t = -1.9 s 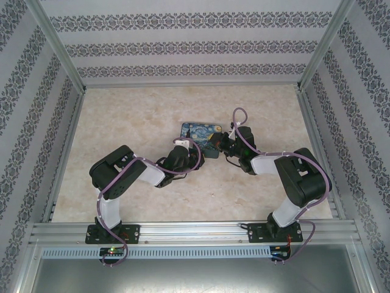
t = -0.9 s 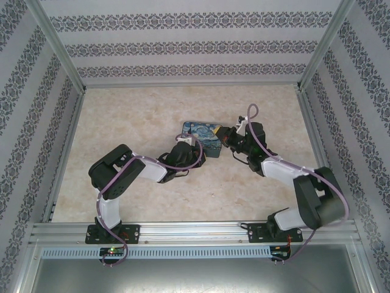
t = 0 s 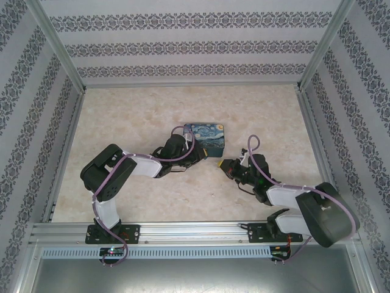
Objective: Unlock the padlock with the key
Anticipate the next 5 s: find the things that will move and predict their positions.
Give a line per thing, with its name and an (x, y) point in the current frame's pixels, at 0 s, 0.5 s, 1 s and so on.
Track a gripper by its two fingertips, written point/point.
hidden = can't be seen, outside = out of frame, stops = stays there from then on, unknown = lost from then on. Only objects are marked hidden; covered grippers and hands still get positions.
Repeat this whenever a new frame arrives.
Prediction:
blue Starry Night tin box: (204, 140) (204, 139) (204, 138) (203, 137) (203, 137) (203, 137) (203, 135) (202, 133) stops
robot's left gripper: (206, 155)/(207, 154) (206, 153)/(207, 153) (207, 150)/(207, 149) (207, 150)/(207, 149) (207, 150)/(207, 150) (207, 151)/(207, 150) (207, 150)/(207, 149) (207, 147)/(207, 146) (207, 142)/(207, 141) stops
robot's right gripper: (218, 163)/(218, 163) (214, 161)/(214, 161) (213, 158)/(213, 158) (212, 156)/(213, 156) (212, 155)/(212, 155) (212, 155)/(212, 155) (210, 154)/(210, 154) (211, 151)/(211, 151) (211, 144)/(211, 145) stops

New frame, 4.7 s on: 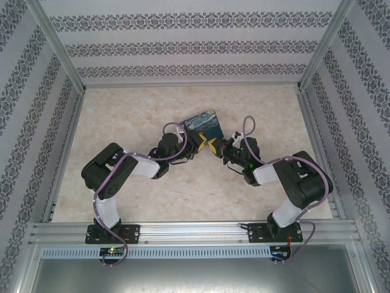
blue Starry Night tin box: (202, 129) (201, 132) (203, 135) (204, 136) (206, 137) (206, 138) (207, 138) (207, 139) (208, 139) (207, 138) (206, 135)
robot's left gripper: (207, 141)/(207, 140) (206, 145)/(207, 144) (207, 150)/(208, 149) (208, 151)/(208, 151) (209, 153)/(210, 152) (210, 154)/(210, 153) (210, 154)/(210, 153) (209, 155)/(210, 154) (205, 160)/(209, 158) (195, 164)/(205, 158) (188, 144)/(201, 137)
robot's right gripper: (208, 142)/(208, 142) (208, 145)/(209, 147) (211, 145)/(212, 153) (215, 154)/(220, 160) (210, 164)/(219, 161) (211, 164)/(219, 161) (211, 158)/(212, 158) (208, 158)/(216, 156) (207, 158)/(217, 159) (209, 146)/(217, 149) (211, 149)/(217, 151)

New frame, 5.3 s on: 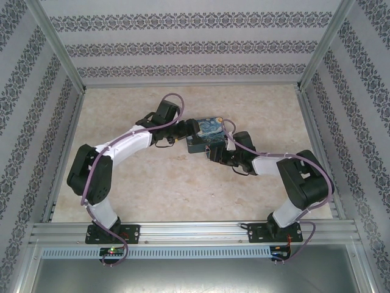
blue Starry Night tin box: (205, 135) (205, 134) (207, 135) (209, 135) (210, 134) (209, 131) (213, 130) (215, 131) stops
small blue padlock: (208, 152) (208, 152) (209, 153) (211, 153) (212, 152) (217, 145) (222, 143) (223, 146) (224, 146) (227, 144) (229, 141)
small silver key: (210, 159) (208, 159) (209, 160) (210, 160) (211, 159) (214, 150) (219, 148) (219, 151) (220, 151) (224, 150) (226, 148)
robot's left gripper: (184, 136)/(199, 130) (183, 140)/(198, 134) (177, 137)/(194, 134) (179, 139)/(197, 139) (181, 138)/(199, 139) (184, 138)/(201, 138) (186, 138)/(202, 138) (185, 137)/(203, 138) (191, 136)/(209, 138) (195, 136)/(211, 139) (197, 135)/(212, 138)
robot's right gripper: (209, 154)/(216, 156) (208, 154)/(211, 154) (211, 154)/(211, 155) (213, 154)/(213, 155) (214, 152)/(214, 152) (220, 143)/(220, 143) (227, 141)/(227, 141) (225, 145)/(226, 145) (226, 146)/(227, 146) (229, 145)/(229, 145) (231, 140)/(231, 140)

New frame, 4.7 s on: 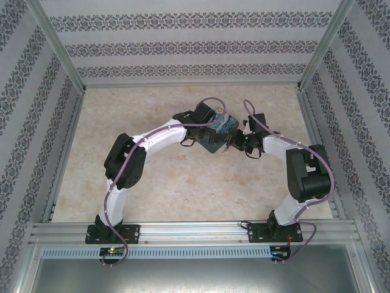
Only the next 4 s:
small blue padlock: (229, 143) (230, 141) (236, 140) (247, 152) (251, 163) stops
small silver key: (225, 150) (227, 147) (232, 145) (242, 156) (245, 166) stops
robot's left gripper: (196, 135)/(211, 138) (198, 134)/(212, 137) (198, 134)/(213, 137) (196, 138)/(214, 141) (191, 136)/(211, 140) (146, 125)/(168, 123) (113, 137)/(136, 134) (107, 142)/(128, 138) (115, 138)/(135, 137)
robot's right gripper: (231, 142)/(231, 142) (234, 138)/(234, 138) (240, 136)/(240, 136) (248, 154)/(248, 154) (251, 156)/(258, 167) (266, 126)/(281, 141) (269, 132)/(290, 140) (259, 139)/(280, 142) (256, 130)/(277, 132)

